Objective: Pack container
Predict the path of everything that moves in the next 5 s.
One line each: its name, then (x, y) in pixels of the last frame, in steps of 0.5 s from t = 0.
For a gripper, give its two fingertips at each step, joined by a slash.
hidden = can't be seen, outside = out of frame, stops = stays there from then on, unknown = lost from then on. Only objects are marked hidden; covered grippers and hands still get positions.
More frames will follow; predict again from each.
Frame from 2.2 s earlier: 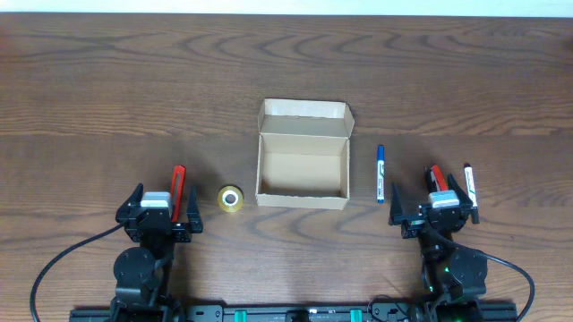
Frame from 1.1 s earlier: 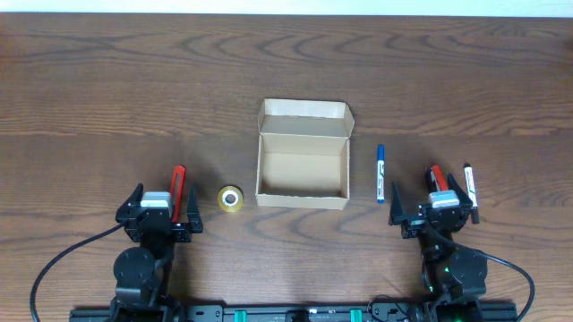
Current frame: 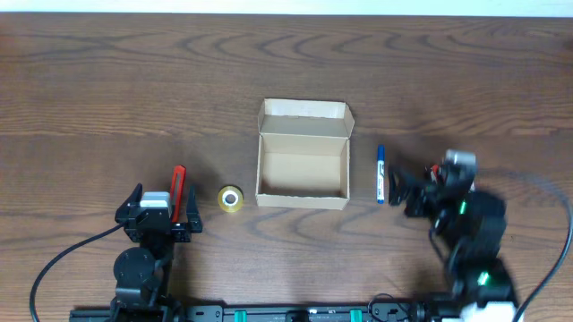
blue-capped marker: (381, 174) (381, 174) (381, 174) (381, 174) (381, 174) (381, 174) (382, 173) (385, 173) (362, 174) (332, 175) (318, 175)
robot's right gripper: (392, 165)/(433, 167) (373, 148)/(410, 156) (368, 163)/(409, 163) (356, 165)/(395, 163) (354, 166)/(390, 164) (360, 167)/(394, 165) (373, 169)/(395, 168) (384, 167)/(384, 167) (378, 124)/(378, 124) (321, 169)/(321, 169) (309, 165)/(309, 165)

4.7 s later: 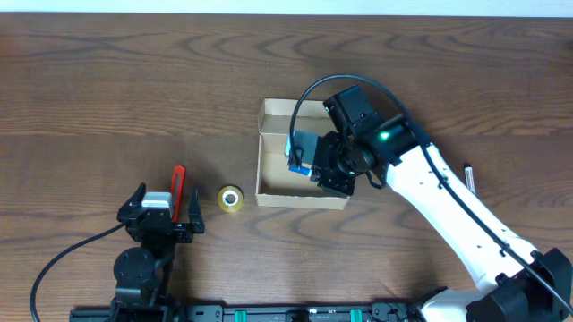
blue-capped marker: (321, 175) (315, 175) (312, 178) (312, 182) stops
red stapler: hidden hidden hidden hidden (438, 187) (438, 187) (438, 187) (438, 187) (439, 187) (440, 187) (427, 173)
robot's right gripper: (313, 175)/(313, 175) (307, 168)/(307, 168) (305, 184)/(306, 174) (297, 178)/(304, 152) (393, 107)/(426, 101) (425, 158)/(460, 159) (438, 170)/(474, 173) (424, 186)/(456, 189) (425, 188)/(456, 191) (434, 190)/(445, 192) (431, 185)/(433, 186)

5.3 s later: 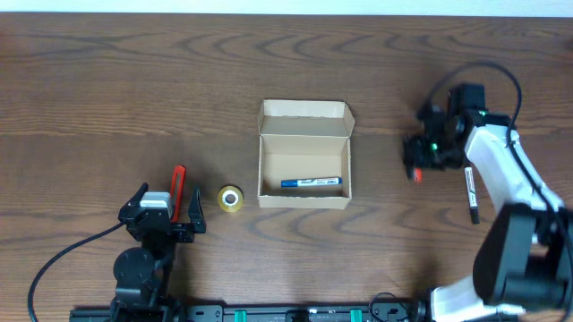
blue-capped marker: (312, 182) (312, 182) (312, 182) (312, 188) (310, 194) hidden hidden hidden hidden hidden hidden
red stapler: (413, 159) (349, 155) (322, 165) (316, 163) stops
robot's right gripper: (409, 156)/(411, 156) (333, 155)/(333, 154) (319, 170)/(319, 168) (313, 176)/(313, 164) (310, 166)/(312, 152) (419, 109)/(442, 105) (463, 165)/(485, 169) (471, 179)/(502, 185) (454, 190)/(485, 196) (449, 195)/(478, 200) (446, 195)/(475, 200)

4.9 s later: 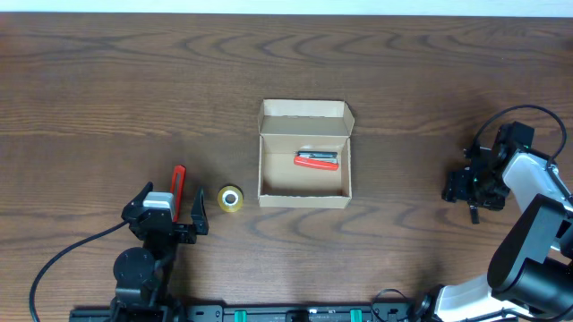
black-capped marker: (471, 193) (468, 193) (463, 193) (458, 193) (450, 188) (400, 140) (365, 137) (339, 157) (314, 178) stops
robot's left gripper: (154, 182)/(201, 188) (154, 182)/(201, 188) (154, 182)/(201, 188) (154, 182)/(201, 188) (154, 182)/(201, 188) (154, 182)/(201, 188) (154, 182)/(201, 188) (154, 182)/(201, 188) (154, 182)/(201, 188) (154, 182)/(201, 188) (158, 193)/(202, 195)
robot's right gripper: (446, 196)/(475, 201) (447, 192)/(476, 197) (446, 193)/(473, 197) (460, 194)/(461, 194) (454, 189)/(454, 189) (403, 126)/(403, 126) (306, 160)/(306, 160) (307, 172)/(307, 172) (314, 176)/(314, 168) (307, 160)/(308, 149) (382, 86)/(421, 58)

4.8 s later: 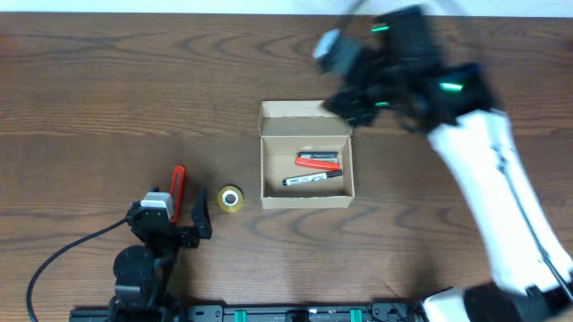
yellow tape roll: (230, 199) (230, 199) (230, 199) (230, 199) (230, 199) (230, 199) (230, 199) (233, 207) (220, 206) (260, 181) (300, 156)
robot's left gripper: (161, 187)/(205, 192) (145, 167)/(194, 163) (188, 159)/(234, 166) (197, 187)/(239, 196) (190, 191)/(231, 197) (193, 192)/(232, 196) (195, 190)/(234, 195) (196, 203)/(234, 207) (216, 205)/(222, 206) (232, 195)/(234, 195) (298, 145)/(299, 147)
robot's right gripper: (328, 103)/(350, 72) (479, 77)/(535, 72) (506, 93)/(555, 103) (503, 93)/(551, 105) (499, 97)/(546, 109) stops

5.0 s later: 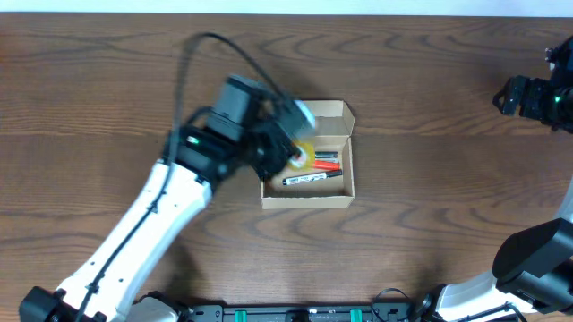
yellow tape roll: (300, 156) (310, 174) (302, 179) (300, 186) stops
red utility knife: hidden (174, 198) (174, 198) (174, 198) (174, 198) (174, 198) (174, 198) (174, 198) (176, 198) (189, 196) (227, 156)
robot's left gripper: (298, 145)/(299, 147) (314, 157)/(314, 159) (306, 164)/(306, 171) (297, 153)/(307, 191) (203, 116)/(241, 143) (127, 160)/(174, 161) (155, 183)/(195, 184) (162, 191)/(201, 194) (178, 193)/(185, 193) (191, 192)/(194, 192) (247, 135)/(249, 136)

